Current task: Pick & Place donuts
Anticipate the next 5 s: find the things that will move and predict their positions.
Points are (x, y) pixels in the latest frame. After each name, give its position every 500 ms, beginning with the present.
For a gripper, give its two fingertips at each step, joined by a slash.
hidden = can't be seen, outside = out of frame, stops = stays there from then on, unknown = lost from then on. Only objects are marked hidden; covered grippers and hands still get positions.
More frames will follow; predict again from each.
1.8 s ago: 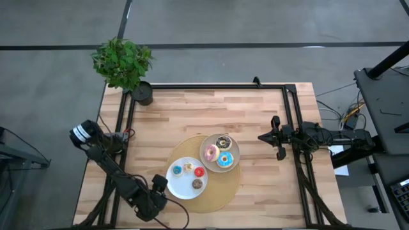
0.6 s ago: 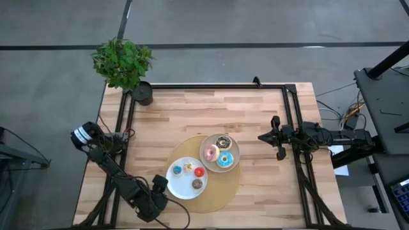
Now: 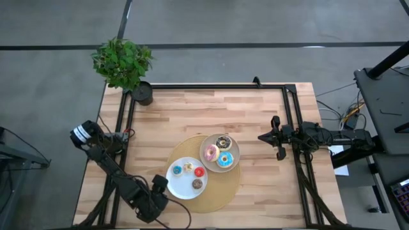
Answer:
robot's left gripper: (165, 199)/(160, 208) (173, 195)/(169, 204) (183, 184)/(180, 193) (186, 179)/(183, 188) (186, 180)/(184, 189) (187, 180)/(184, 189) (187, 179)/(184, 191) (186, 179)/(182, 191) (193, 182)/(189, 193) (203, 183)/(203, 183) (210, 169)/(210, 169)

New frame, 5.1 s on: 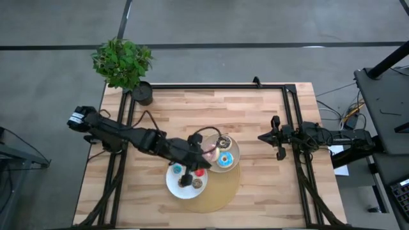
robot's left gripper: (210, 165)/(210, 165) (195, 144)/(195, 144) (179, 139)/(179, 139) (173, 136)/(173, 136) (169, 136)/(169, 136) (165, 132)/(165, 132) (163, 133)/(163, 133) (161, 133)/(161, 133) (161, 135)/(161, 135) stops

